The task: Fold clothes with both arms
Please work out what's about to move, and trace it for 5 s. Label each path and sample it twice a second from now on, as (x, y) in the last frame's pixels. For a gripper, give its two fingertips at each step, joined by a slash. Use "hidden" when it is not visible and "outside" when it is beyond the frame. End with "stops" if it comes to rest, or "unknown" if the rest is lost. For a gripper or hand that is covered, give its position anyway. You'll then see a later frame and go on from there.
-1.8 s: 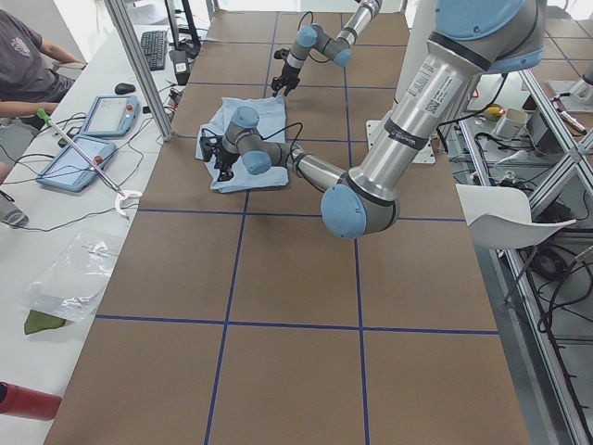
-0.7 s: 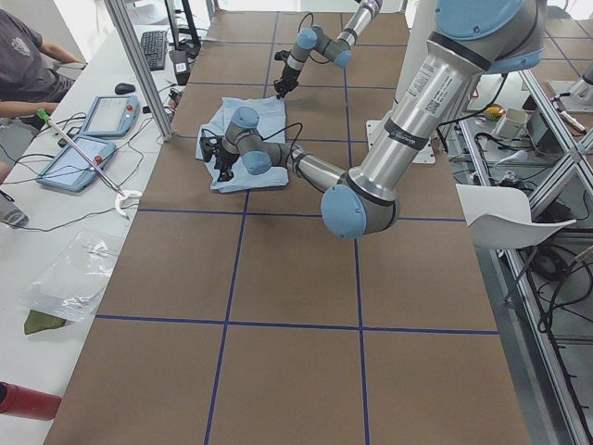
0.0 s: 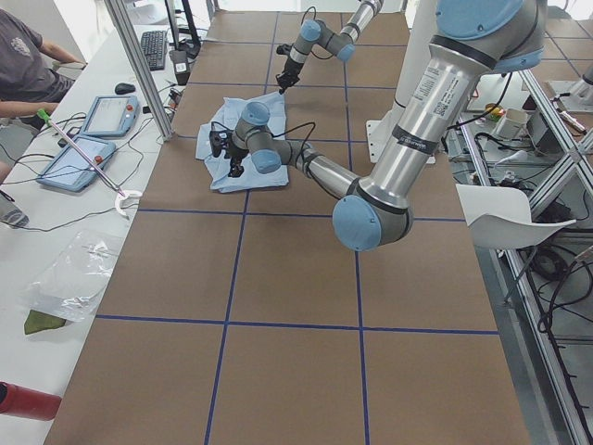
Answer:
light blue shirt: (246, 143) (264, 138) (282, 133) (300, 128) (300, 128) (300, 128) (300, 128) (300, 128) (300, 128) (294, 131) (285, 134)
robot's left gripper: (230, 176)/(227, 159) (251, 168)/(247, 146) (272, 156)/(268, 133) (283, 156)/(279, 134) (292, 161)/(286, 141) (300, 170)/(293, 153) (303, 173)/(297, 158) (299, 176)/(293, 164) (295, 176)/(292, 170) (289, 172)/(289, 172) (251, 166)/(251, 166)
robot's right gripper: (281, 94)/(281, 94) (304, 87)/(304, 87) (346, 89)/(347, 89) (382, 90)/(384, 88) (359, 86)/(370, 79) (311, 85)/(325, 79) (292, 89)/(305, 83) (291, 91)/(304, 85) (288, 91)/(301, 84) stops

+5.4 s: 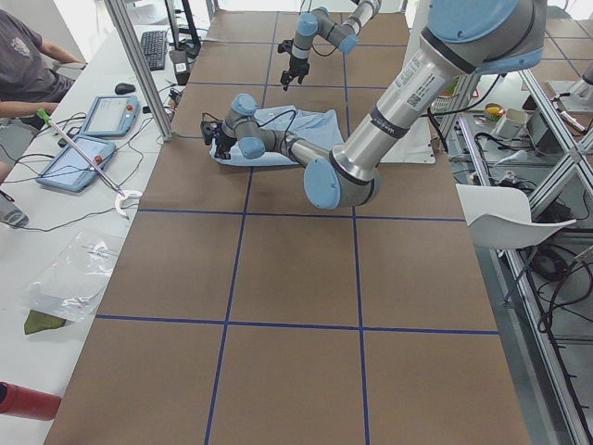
robot's left gripper: (219, 158)/(219, 158) (205, 151)/(204, 151) (223, 154)/(221, 140) (240, 162)/(238, 146) (243, 165)/(241, 149) (244, 164)/(242, 148) (245, 163)/(244, 147) (245, 163)/(244, 147) (246, 161)/(244, 144) stops
robot's right gripper: (286, 90)/(299, 84) (286, 91)/(299, 85) (292, 102)/(304, 95) (310, 117)/(315, 105) (319, 122)/(318, 107) (318, 126)/(313, 111) (317, 128)/(312, 112) (314, 127)/(308, 111) (307, 118)/(302, 102) (310, 104)/(305, 88) (307, 109)/(302, 93)

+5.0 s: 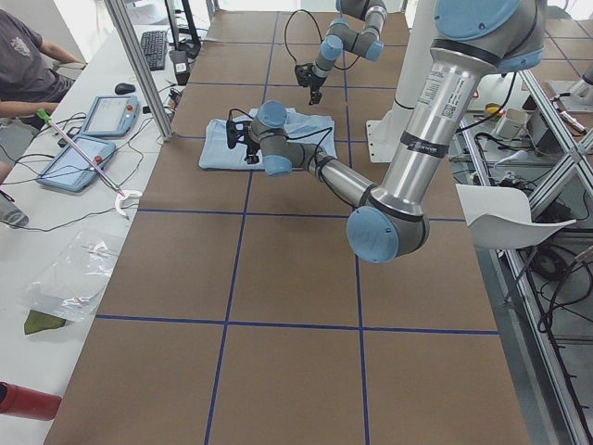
robot's left gripper: (248, 159)/(247, 142) (253, 160)/(251, 143) (253, 161)/(252, 144) (253, 160)/(252, 142) (253, 159)/(252, 141) (254, 156)/(253, 139) (255, 154)/(254, 136) stops
robot's right gripper: (308, 108)/(303, 92) (300, 125)/(295, 108) (298, 131)/(293, 114) (301, 130)/(296, 114) (300, 119)/(295, 102) (305, 103)/(300, 88) (301, 106)/(297, 91) (302, 117)/(306, 104) (309, 117)/(322, 112) (315, 119)/(329, 116) (321, 124)/(335, 120)

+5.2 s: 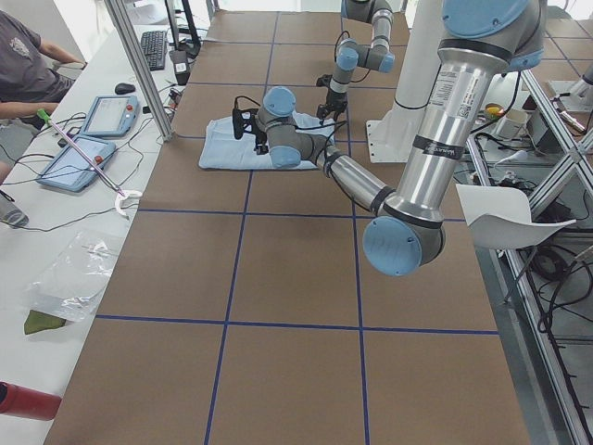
robot's left gripper: (256, 150)/(254, 131) (256, 150)/(254, 131) (256, 149)/(254, 131) (257, 148)/(255, 129) (259, 146)/(256, 128) (282, 141)/(274, 126) (319, 156)/(308, 144) (335, 164)/(325, 153) (342, 167)/(331, 156) stops

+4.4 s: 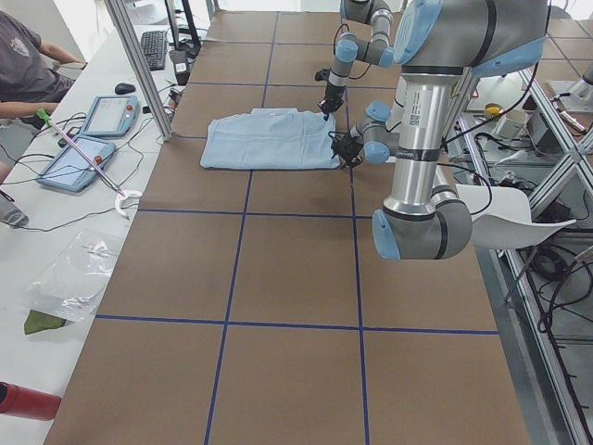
light blue shirt: (270, 141) (270, 141) (270, 141) (272, 140) (284, 137) (289, 135) (290, 134) (289, 134) (283, 136) (278, 138) (275, 137)
robot's left gripper: (342, 167)/(333, 158) (341, 167)/(333, 159) (338, 165)/(336, 163) (338, 160)/(338, 160) (348, 143)/(348, 143) (358, 125)/(358, 125) (345, 110)/(345, 110) (312, 111)/(312, 111) (279, 123)/(279, 123) (251, 137)/(251, 136) (233, 150)/(232, 149)
robot's right gripper: (326, 120)/(326, 120) (326, 120)/(326, 120) (326, 120)/(327, 120) (326, 120)/(327, 120) (333, 112)/(333, 112) (346, 95)/(346, 95) (332, 84)/(332, 84) (302, 85)/(302, 85) (282, 90)/(282, 90) (264, 104)/(264, 104) (245, 113)/(247, 113)

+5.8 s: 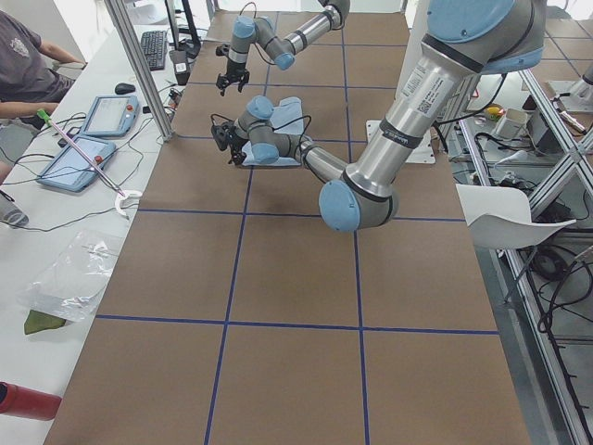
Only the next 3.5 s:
robot's left gripper: (230, 163)/(222, 143) (236, 187)/(238, 165) (227, 242)/(242, 221) (232, 283)/(250, 258) (239, 285)/(256, 258) stops
robot's right gripper: (225, 95)/(240, 91) (241, 68)/(250, 61) (263, 34)/(266, 26) (286, 15)/(286, 6) (290, 13)/(290, 4) (293, 13)/(293, 4) stops

